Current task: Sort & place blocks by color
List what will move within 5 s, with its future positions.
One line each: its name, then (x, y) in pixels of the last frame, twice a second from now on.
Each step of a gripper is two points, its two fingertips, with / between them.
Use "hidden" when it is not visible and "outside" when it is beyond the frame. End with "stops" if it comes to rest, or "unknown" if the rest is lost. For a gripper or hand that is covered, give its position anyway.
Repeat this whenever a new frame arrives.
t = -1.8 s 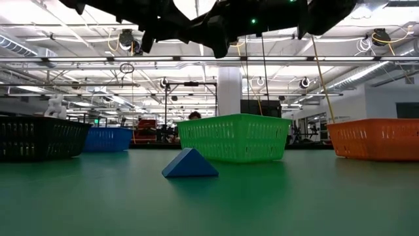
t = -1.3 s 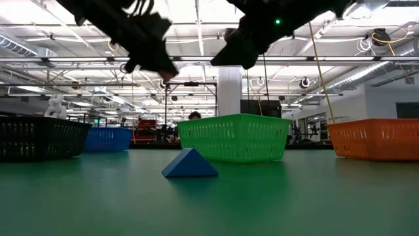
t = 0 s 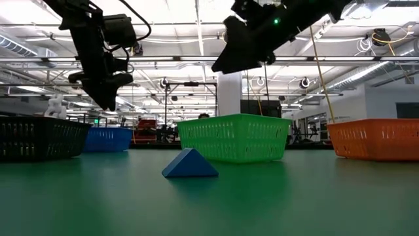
blue triangular block: (190, 165) (190, 165) (190, 165) (190, 165) (190, 165) (190, 165) (190, 165) (192, 162) (194, 156) hidden hidden
green plastic basket: (234, 138) (234, 138) (234, 138) (233, 138) (225, 138) stops
robot's left gripper: (106, 109)/(113, 111) (122, 103)/(129, 104) (141, 83)/(147, 78) (134, 58)/(135, 51) (130, 51)/(129, 44) (127, 48)/(125, 41) (127, 49)/(124, 42) (127, 49)/(124, 42) (117, 51)/(113, 39) (31, 36)/outside outside
robot's right gripper: (219, 67)/(229, 68) (211, 20)/(214, 44) outside/(210, 44) (198, 99)/(200, 120) (186, 108)/(193, 126) (202, 115)/(207, 129) (183, 131)/(193, 144) (185, 151)/(191, 154) (190, 69)/(191, 83) (221, 70)/(225, 73) (216, 86)/(225, 90)

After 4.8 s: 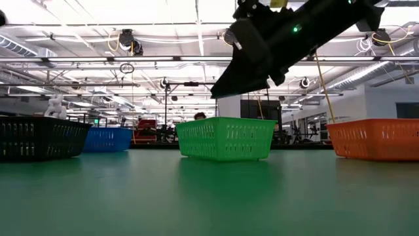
light green block: hidden hidden hidden hidden hidden hidden hidden hidden hidden (23, 75) (31, 98)
robot's left gripper: outside outside outside outside outside outside outside outside outside (35, 79)/(28, 77) (44, 89)/(37, 87)
robot's right gripper: (217, 87)/(224, 89) (214, 80)/(226, 86) (214, 56)/(227, 67) stops

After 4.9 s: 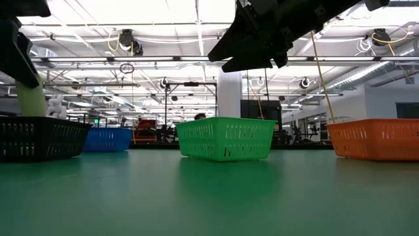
blue rectangular block: hidden hidden hidden hidden hidden hidden hidden (155, 39) (173, 27) (185, 31) (188, 35)
robot's left gripper: (43, 89)/(38, 88) (18, 59)/outside outside outside outside outside (91, 52)/(81, 48) (154, 46)/(155, 46) (174, 31)/(176, 30) (185, 37)/(187, 37) (188, 37)/(190, 39)
robot's right gripper: (214, 56)/(227, 67) (214, 56)/(227, 67) (214, 56)/(227, 67) (214, 56)/(227, 67) (214, 56)/(227, 67) (214, 56)/(227, 67) (210, 47)/(223, 61) (191, 2)/(203, 42) outside/(197, 36) outside/(192, 32) outside/(194, 35)

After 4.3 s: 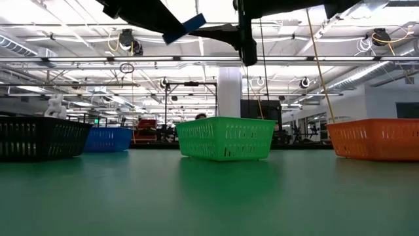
blue rectangular block: (184, 29) (187, 33) (190, 37) (196, 46) (215, 74) (230, 96) hidden hidden hidden hidden hidden
robot's left gripper: (183, 34)/(185, 33) (187, 35)/(189, 36) (190, 41)/(192, 43) (190, 42)/(192, 44) (185, 40)/(190, 39) (68, 101)/(42, 88) outside outside outside outside (75, 72)/(73, 57)
robot's right gripper: outside/(194, 31) outside/(193, 32) (187, 9)/(195, 41) (194, 38)/(196, 42) (224, 64)/(226, 66) (233, 95)/(236, 99) (212, 70)/(222, 84) (204, 56)/(215, 74) (204, 56)/(215, 74) (204, 56)/(215, 74) (209, 26)/(218, 64)

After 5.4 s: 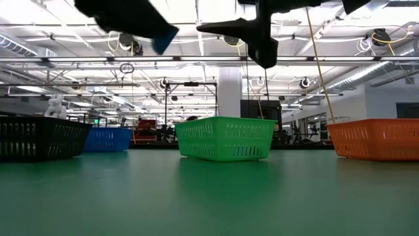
blue cylindrical block: (164, 38) (181, 33) (190, 34) (192, 44) (203, 57) (216, 70) (228, 74) (251, 78) (238, 95) hidden hidden
robot's left gripper: (167, 38)/(169, 33) (186, 27)/(189, 24) (193, 27)/(196, 26) (197, 34)/(200, 35) (199, 36)/(202, 37) (200, 33)/(206, 34) (171, 54)/(177, 56) (136, 53)/(143, 51) (137, 51)/(145, 48) (137, 51)/(144, 49) (111, 31)/(113, 24)
robot's right gripper: outside/(203, 27) outside/(198, 35) (184, 13)/(192, 45) (188, 36)/(192, 49) (188, 45)/(191, 53) (211, 62)/(214, 68) (217, 65)/(220, 71) (247, 67)/(251, 72) (228, 90)/(231, 96) (217, 88)/(225, 101) (248, 46)/(253, 62)

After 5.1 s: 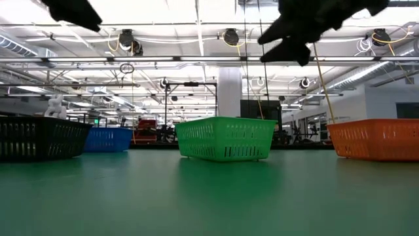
robot's left gripper: (102, 30)/(104, 23) (87, 50)/(88, 41) (109, 55)/(108, 45) (108, 70)/(106, 60) stops
robot's right gripper: (255, 42)/(259, 57) (282, 55)/(284, 71) (291, 64)/(292, 79) (296, 64)/(295, 80) (295, 72)/(295, 85) (301, 65)/(299, 79) stops

